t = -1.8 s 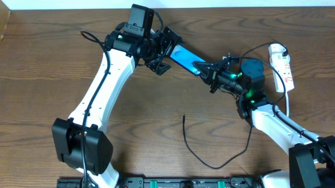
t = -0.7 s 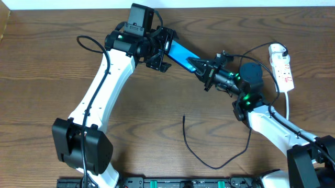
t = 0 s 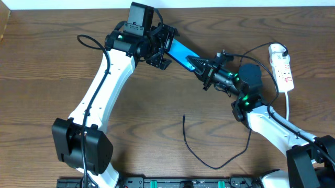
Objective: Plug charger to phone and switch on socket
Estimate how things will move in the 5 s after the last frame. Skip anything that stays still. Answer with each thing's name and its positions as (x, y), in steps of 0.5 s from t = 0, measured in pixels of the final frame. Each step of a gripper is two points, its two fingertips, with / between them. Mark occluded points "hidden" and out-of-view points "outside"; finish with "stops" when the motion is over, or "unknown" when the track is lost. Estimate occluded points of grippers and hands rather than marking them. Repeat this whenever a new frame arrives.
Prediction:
blue-screen smartphone: (182, 54) (185, 48) (188, 49) (192, 50) (192, 52) (192, 50) (185, 48) (184, 46) stops
robot's left gripper: (171, 58)/(178, 35) (173, 51)/(180, 27) (172, 50)/(180, 27) (172, 50)/(180, 27) (172, 50)/(181, 27) (171, 50)/(181, 27) (169, 49)/(179, 27) (168, 48)/(178, 27) (168, 48)/(178, 27) (160, 42)/(169, 20) (174, 42)/(185, 22)
robot's right gripper: (186, 59)/(186, 59) (189, 54)/(189, 54) (188, 56)/(188, 56) (200, 55)/(200, 55) (202, 56)/(202, 56) (200, 55)/(200, 55) (190, 52)/(190, 52) stops

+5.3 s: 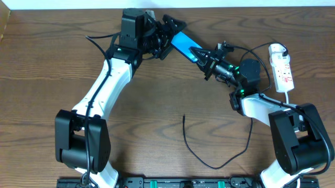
blue-screen smartphone: (184, 45) (184, 45) (184, 45) (184, 44) (184, 44) (184, 43) (184, 42) (186, 42) (158, 43) (130, 44) (118, 44)
robot's left gripper: (174, 43)/(185, 25) (178, 41)/(189, 23) (180, 38)/(186, 26) (181, 36)/(185, 28) (180, 38)/(184, 30) (181, 35)/(183, 32) (181, 33)/(182, 32) (181, 33)/(182, 32) (153, 23)/(153, 22) (133, 32)/(133, 32) (121, 32)/(121, 31)
robot's right gripper: (189, 50)/(189, 50) (189, 50)/(189, 50) (189, 50)/(189, 50) (189, 49)/(189, 49) (189, 49)/(189, 49) (189, 49)/(189, 49) (189, 48)/(189, 48) (194, 37)/(185, 57) (194, 43)/(188, 61) (185, 64)/(185, 73) (165, 77)/(182, 90)

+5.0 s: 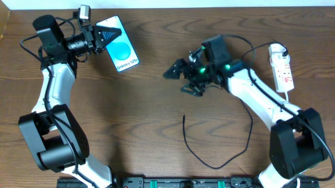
blue-screen smartphone: (118, 44) (118, 44) (118, 44) (118, 44) (118, 44) (118, 44) (118, 44) (118, 44) (116, 40) (113, 33) (113, 31)
black charging cable: (250, 131) (250, 131) (250, 131) (250, 131) (250, 131) (250, 131) (250, 131) (244, 129) (233, 122) (228, 111) (223, 102)
robot's left gripper: (121, 32)/(121, 31) (121, 32)/(121, 31) (121, 32)/(121, 31) (121, 32)/(121, 31) (121, 32)/(121, 31) (121, 32)/(121, 31) (121, 32)/(121, 31) (120, 32)/(120, 31) (118, 26)/(118, 26) (115, 18)/(115, 18) (115, 18)/(115, 18)
robot's right gripper: (165, 77)/(182, 90) (165, 100)/(190, 102) (170, 118)/(192, 119) (169, 126)/(190, 127) (176, 126)/(182, 127) (175, 125)/(183, 126) (181, 123)/(181, 123) (172, 119)/(172, 119) (147, 93)/(147, 93) (138, 86)/(138, 86) (138, 74)/(138, 74)

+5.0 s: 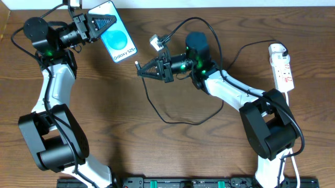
blue-screen smartphone: (113, 31) (113, 30) (120, 33) stops
robot's left gripper: (115, 18)/(115, 18) (114, 17)/(114, 17) (123, 19)/(123, 19) (126, 21)/(126, 21) stops

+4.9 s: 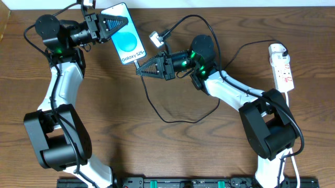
blue-screen smartphone: (123, 33) (117, 34) (111, 34) (107, 34) (109, 34) (130, 48) (149, 54) (165, 64) (170, 69) (173, 78) (177, 86)
black charging cable: (219, 102) (216, 102) (212, 101) (210, 100) (210, 100) (214, 103) (222, 109) (232, 115) (237, 117) (241, 121) (244, 124)
robot's left gripper: (127, 21)/(127, 21) (132, 20)/(132, 19) (130, 22)/(130, 22) (111, 21)/(111, 21) (114, 21)/(114, 21) (136, 36)/(136, 35) (155, 44)/(155, 44) (173, 57)/(174, 57) (172, 60)/(172, 60) (178, 71)/(178, 70) (180, 80)/(181, 80)
robot's right gripper: (138, 73)/(138, 73) (137, 72)/(137, 72) (138, 68)/(137, 64) (138, 68)/(143, 68) (158, 73)/(172, 79) (196, 70)/(220, 78) (205, 68)/(229, 77) stops

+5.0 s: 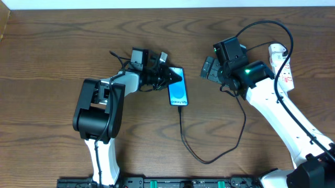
robot's left gripper: (180, 80)/(181, 80) (184, 85)/(185, 85) (185, 83)/(185, 82) (186, 82)/(186, 82) (186, 82)/(187, 82) (186, 82)/(187, 82) (186, 83)/(187, 82) (184, 84)/(187, 82) (182, 84)/(191, 79) (181, 83)/(194, 77) (181, 84)/(196, 77)

